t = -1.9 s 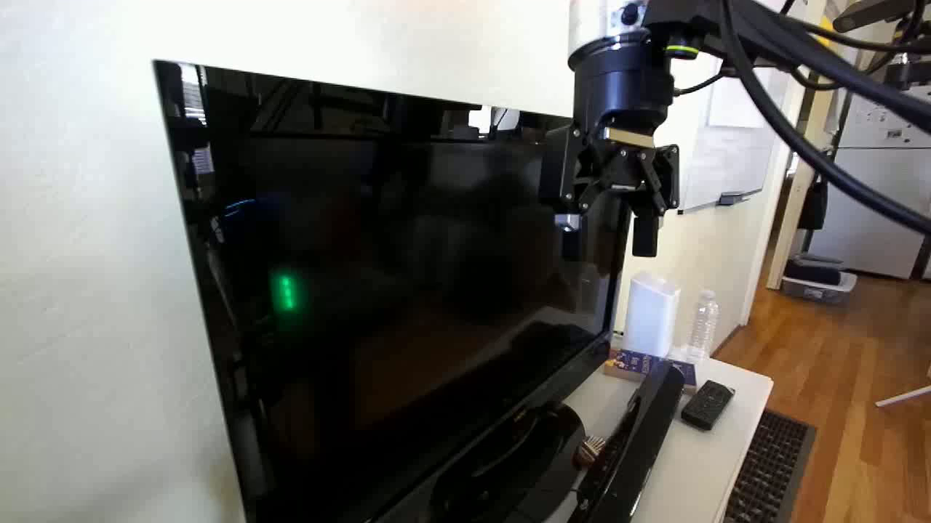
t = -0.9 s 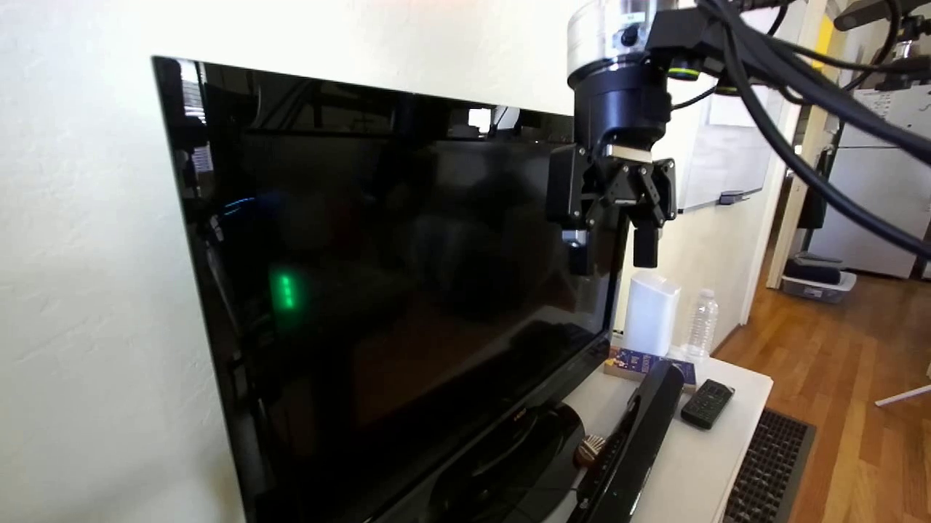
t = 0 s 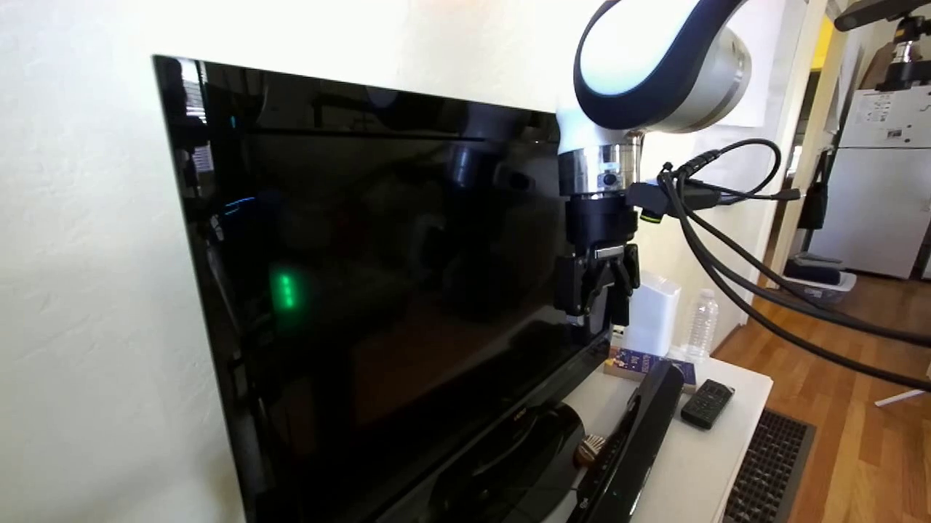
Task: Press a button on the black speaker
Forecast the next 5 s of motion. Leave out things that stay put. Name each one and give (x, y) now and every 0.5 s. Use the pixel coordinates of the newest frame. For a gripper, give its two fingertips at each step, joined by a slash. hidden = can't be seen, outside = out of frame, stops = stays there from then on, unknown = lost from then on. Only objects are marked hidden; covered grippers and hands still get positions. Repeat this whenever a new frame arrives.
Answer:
gripper: (619, 324)/(583, 343) (636, 342)/(600, 356) (657, 377)/(625, 393) (642, 384)/(615, 405) (612, 409)/(597, 425) (594, 423)/(593, 424) (598, 423)/(597, 423) (594, 425)/(594, 425) (599, 446)/(599, 446) (598, 458)/(598, 458) (592, 460)/(592, 460)

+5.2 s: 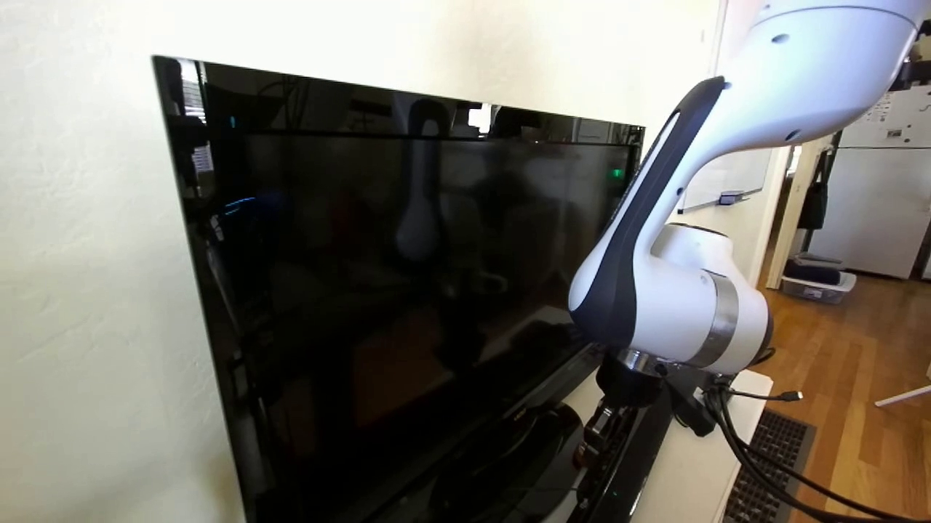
gripper: (590, 460)/(590, 461) (591, 462)/(591, 462) (581, 451)/(580, 451) (591, 454)/(591, 454) (591, 458)/(590, 458) (594, 462)/(594, 462) (586, 459)/(586, 460) (598, 434)/(597, 435) (644, 410)/(638, 429) (632, 331)/(615, 357) (655, 288)/(631, 311)

